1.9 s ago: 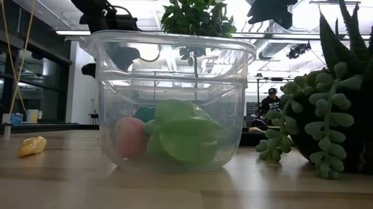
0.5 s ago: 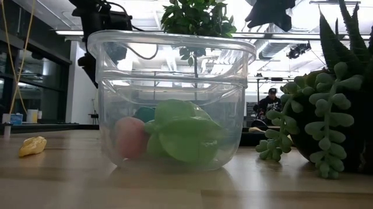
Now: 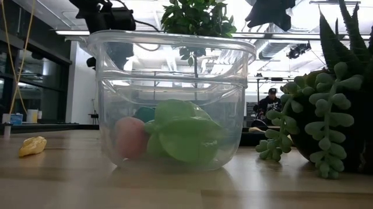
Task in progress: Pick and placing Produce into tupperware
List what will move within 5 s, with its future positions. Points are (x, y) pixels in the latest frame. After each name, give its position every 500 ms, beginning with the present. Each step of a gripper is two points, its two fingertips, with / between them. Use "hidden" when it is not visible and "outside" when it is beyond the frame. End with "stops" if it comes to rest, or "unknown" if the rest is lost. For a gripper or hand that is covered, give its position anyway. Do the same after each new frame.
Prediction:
robot's left gripper: (115, 79)/(124, 77) (122, 77)/(132, 74) (127, 79)/(138, 74) (126, 91)/(140, 83) (127, 94)/(143, 86) (131, 98)/(146, 92) (131, 104)/(146, 99) (136, 103)/(150, 98) (136, 105)/(150, 99) (136, 112)/(150, 107) (138, 114)/(152, 109)

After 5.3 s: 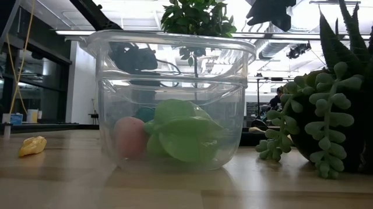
robot's left gripper: (138, 114)/(152, 109) (140, 114)/(154, 109) (140, 114)/(154, 109) (139, 114)/(153, 109) (139, 114)/(153, 110) (138, 117)/(152, 113) (138, 117)/(151, 113) (136, 122)/(150, 118) (140, 121)/(154, 117) stops

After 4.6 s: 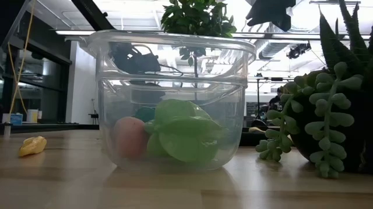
robot's left gripper: (144, 120)/(158, 115) (142, 120)/(156, 116) (144, 120)/(155, 116) (141, 121)/(152, 117) (140, 121)/(151, 117) (139, 121)/(150, 118) stops

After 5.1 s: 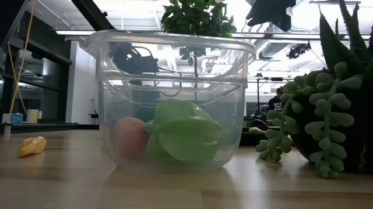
dark green toy watermelon: hidden hidden hidden (140, 103) (127, 87) (111, 66) (101, 44) (96, 30) hidden hidden hidden
robot's left gripper: (138, 121)/(148, 119) (136, 121)/(147, 119) (132, 122)/(142, 119) (132, 115)/(142, 111) (124, 100)/(133, 96) (118, 75)/(127, 68) (109, 50)/(117, 38) (109, 23)/(113, 2) outside outside outside

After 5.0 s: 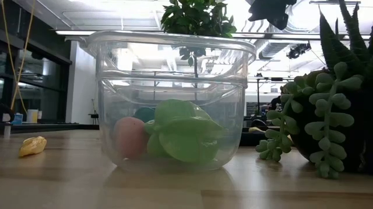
dark green toy watermelon: hidden hidden (166, 5) (168, 12) (161, 40) (166, 46) (171, 45) (167, 46) (177, 95) (190, 100) (190, 100)
robot's left gripper: outside outside (177, 18)/outside (180, 28)/outside (171, 56)/(167, 25) (183, 51)/(180, 15) (188, 55)/(186, 18) (188, 56)/(185, 20) (174, 70)/(168, 33) (175, 59)/(171, 30) (170, 14)/outside

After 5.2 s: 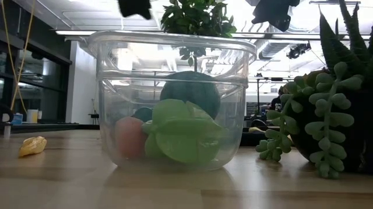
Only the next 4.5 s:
robot's left gripper: (150, 7)/outside (107, 4)/outside (69, 30)/(67, 21) (48, 69)/(43, 63) (57, 68)/(48, 62) (70, 64)/(63, 59) (76, 75)/(68, 71) (93, 93)/(82, 89) (108, 102)/(96, 100) (113, 116)/(95, 116)

